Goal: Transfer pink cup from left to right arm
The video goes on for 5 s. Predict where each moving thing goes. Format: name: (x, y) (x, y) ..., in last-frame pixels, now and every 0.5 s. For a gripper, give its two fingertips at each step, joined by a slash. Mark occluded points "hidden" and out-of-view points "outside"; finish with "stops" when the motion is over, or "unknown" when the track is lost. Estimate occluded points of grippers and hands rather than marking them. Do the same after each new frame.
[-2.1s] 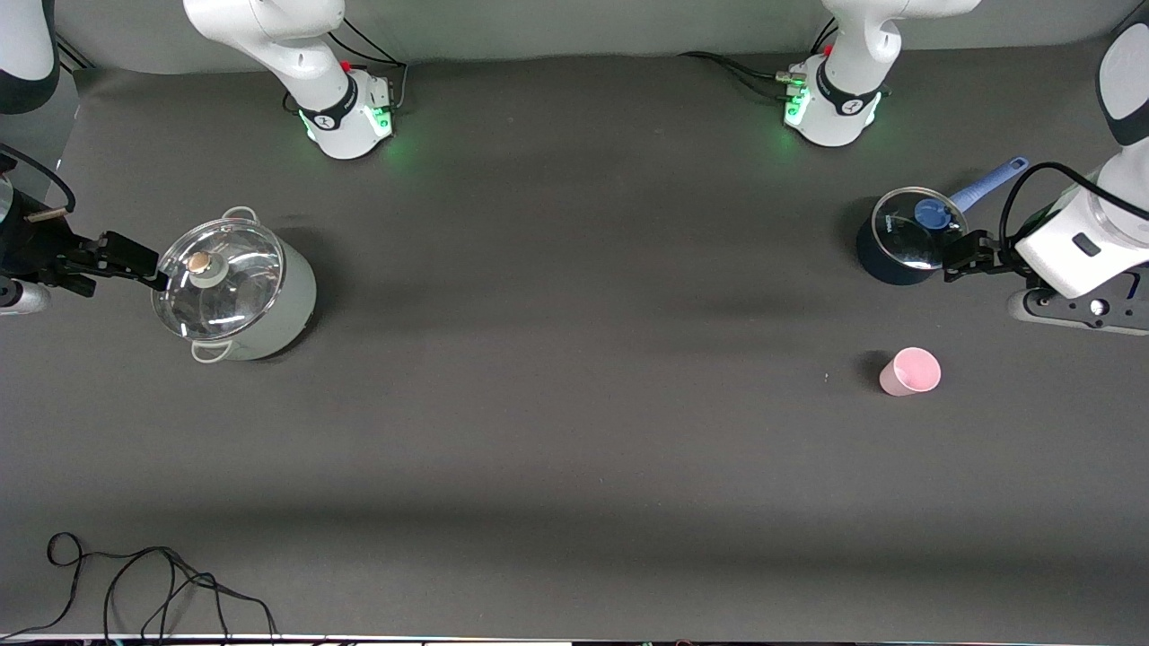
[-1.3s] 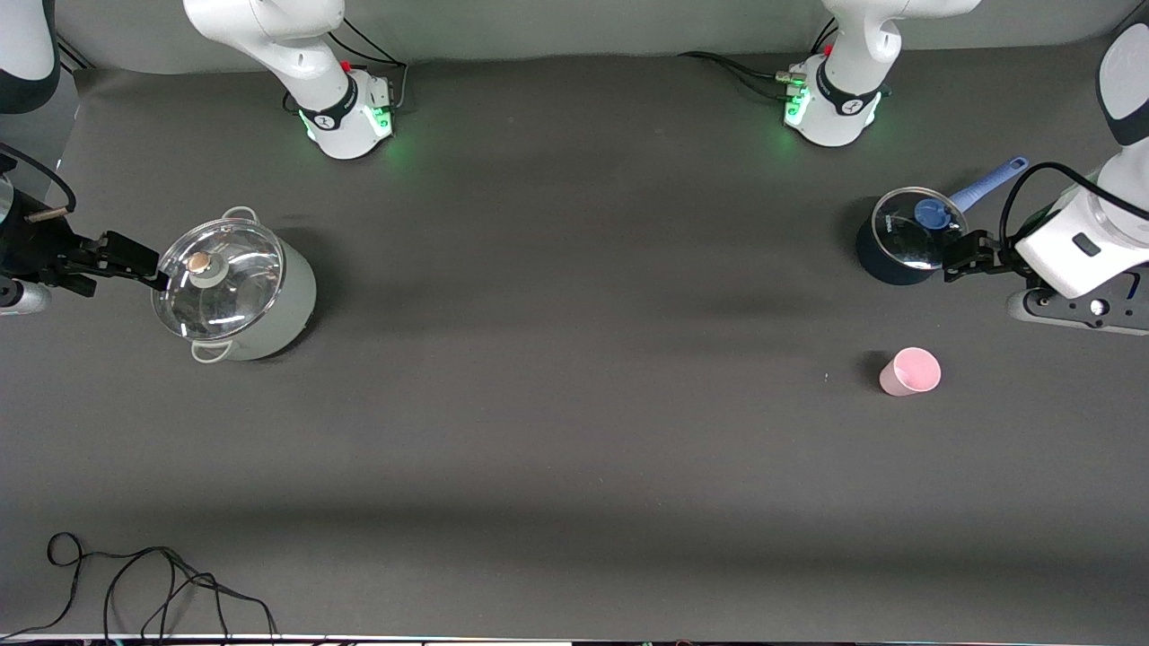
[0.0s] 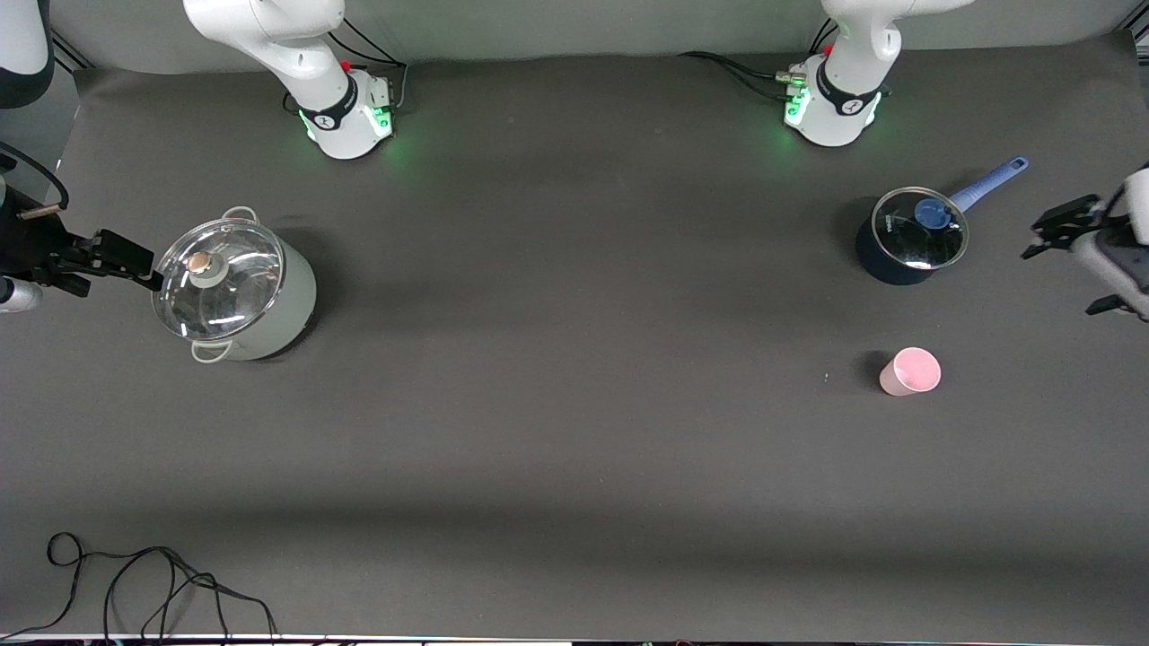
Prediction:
pink cup: (910, 371) (910, 371) (910, 371) (910, 371) (910, 371) (910, 371) (910, 371) (907, 376) (887, 380) (804, 391) (682, 415)
robot's left gripper: (1027, 257)/(1086, 307) (1095, 268)/(1135, 329) (1100, 299)/(1129, 358) (1041, 320)/(1059, 373) (984, 341)/(1001, 390) (946, 344)/(959, 392) (917, 350)/(929, 397) (897, 359)/(907, 400) (886, 364)/(893, 400) (798, 375)/(799, 411) (672, 397)/(674, 436)
robot's right gripper: (90, 290)/(157, 285) (87, 289)/(154, 286) (84, 289)/(151, 286) (83, 289)/(150, 286) (83, 289)/(150, 287) (81, 291)/(148, 289) (81, 292)/(148, 289) (79, 291)/(146, 289) (79, 291)/(146, 289) (79, 291)/(146, 289) (74, 261)/(130, 282)

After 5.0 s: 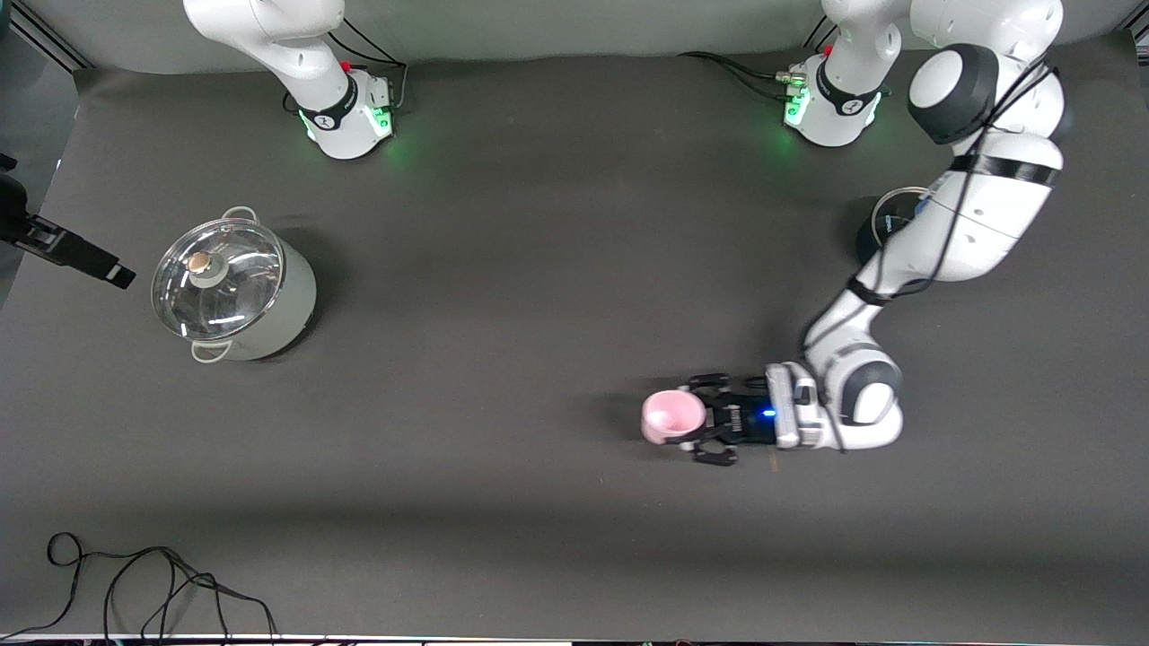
pink cup: (673, 416) (561, 417) (452, 397) (393, 344) (377, 322) stops
robot's left gripper: (663, 398)/(666, 438) (550, 410)/(559, 453) (439, 382)/(456, 426) (380, 328)/(399, 372) (364, 307)/(385, 351) (365, 309)/(386, 352) (365, 309)/(387, 353) (365, 310)/(387, 354) (365, 310)/(387, 354) (364, 308)/(385, 352) (369, 310)/(394, 364)
robot's right gripper: (74, 259)/(129, 281) (97, 238)/(136, 275) (155, 229)/(194, 268) (251, 248)/(289, 293) (286, 257)/(320, 306) (318, 244)/(358, 289) (324, 250)/(365, 296) (329, 268)/(369, 315) (342, 285)/(372, 321) (358, 304)/(363, 309) (363, 306)/(367, 311)

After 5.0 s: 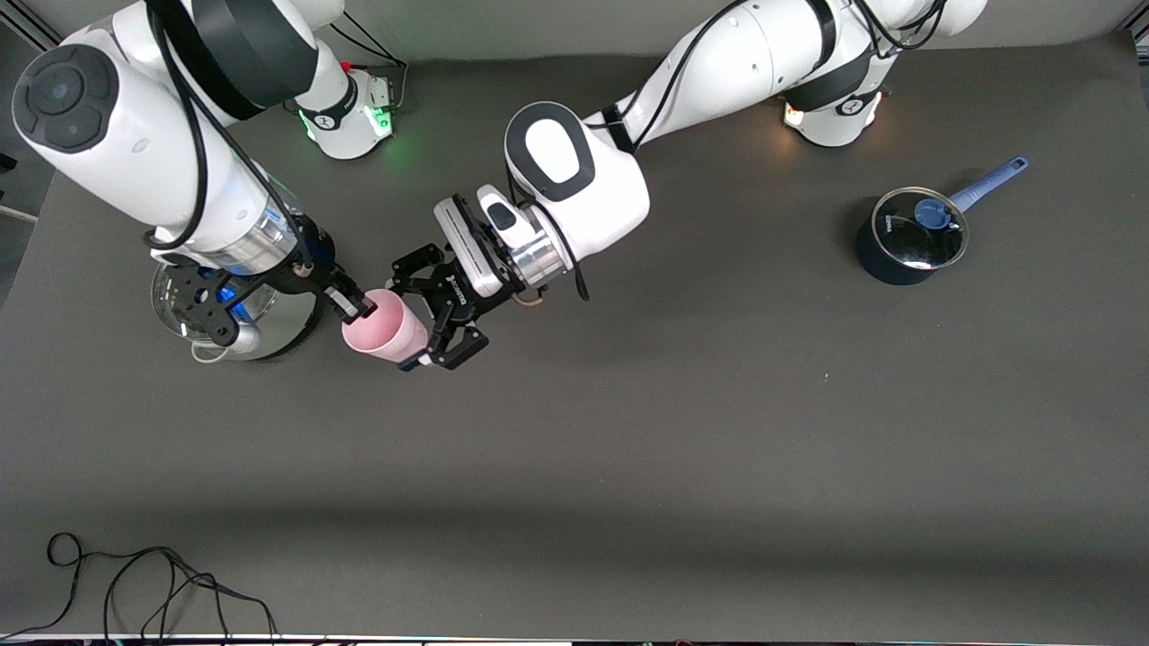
pink cup: (384, 327) (285, 348) (186, 369) (87, 391) (131, 413) (180, 435) (228, 457) stops
robot's left gripper: (371, 310)/(397, 367) (403, 339)/(434, 401) (474, 367)/(493, 435) (565, 334)/(569, 401) (706, 285)/(691, 352) (838, 231)/(814, 296) (952, 219)/(936, 290) (1000, 246)/(993, 319) (1001, 279)/(995, 350) (1004, 280)/(1005, 352) (987, 263)/(1043, 322)
robot's right gripper: (364, 305)/(368, 310) (329, 336)/(330, 338) (199, 381)/(202, 383) (53, 388)/(56, 389) (95, 439)/(98, 439) (177, 463)/(180, 463) (204, 462)/(207, 462) (195, 464)/(220, 461) (156, 449)/(203, 441) (73, 378)/(129, 368) (50, 305)/(112, 293)

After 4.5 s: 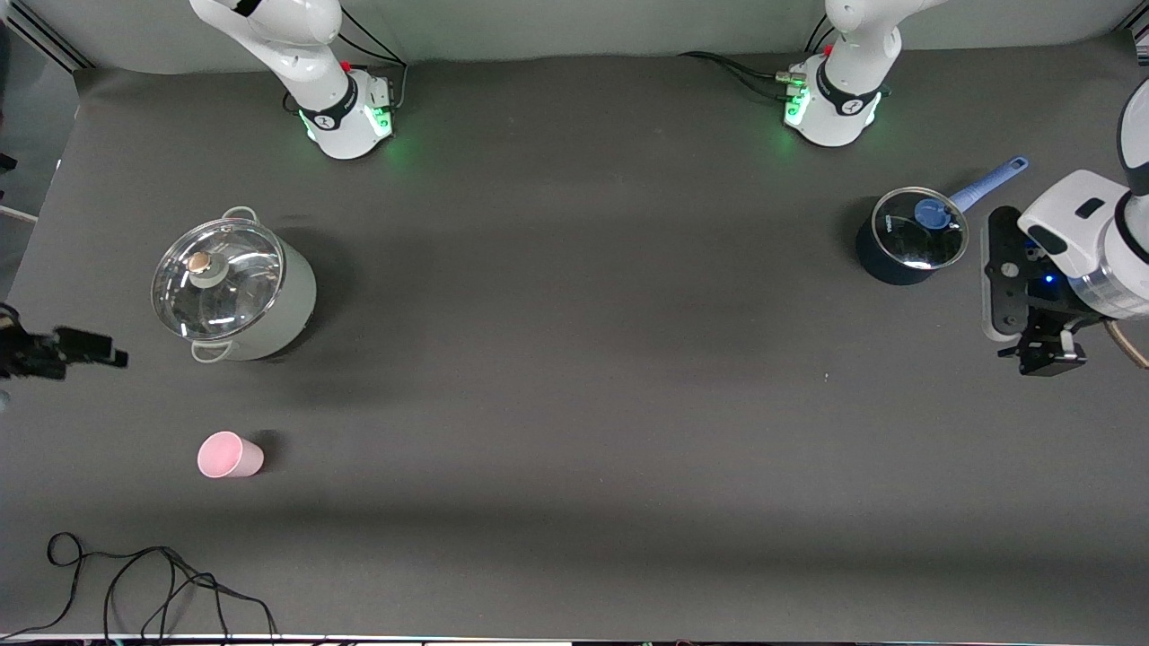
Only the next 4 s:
robot's left gripper: (1003, 279)/(1006, 351) (987, 264)/(1046, 321) (989, 283)/(1073, 300) (975, 284)/(1057, 296) (974, 280)/(1056, 289) (974, 268)/(1053, 271) (966, 258)/(1043, 261) stops
robot's right gripper: (69, 373)/(125, 363) (53, 301)/(115, 290) (104, 286)/(167, 279) (83, 277)/(148, 277) (93, 286)/(159, 286) stops

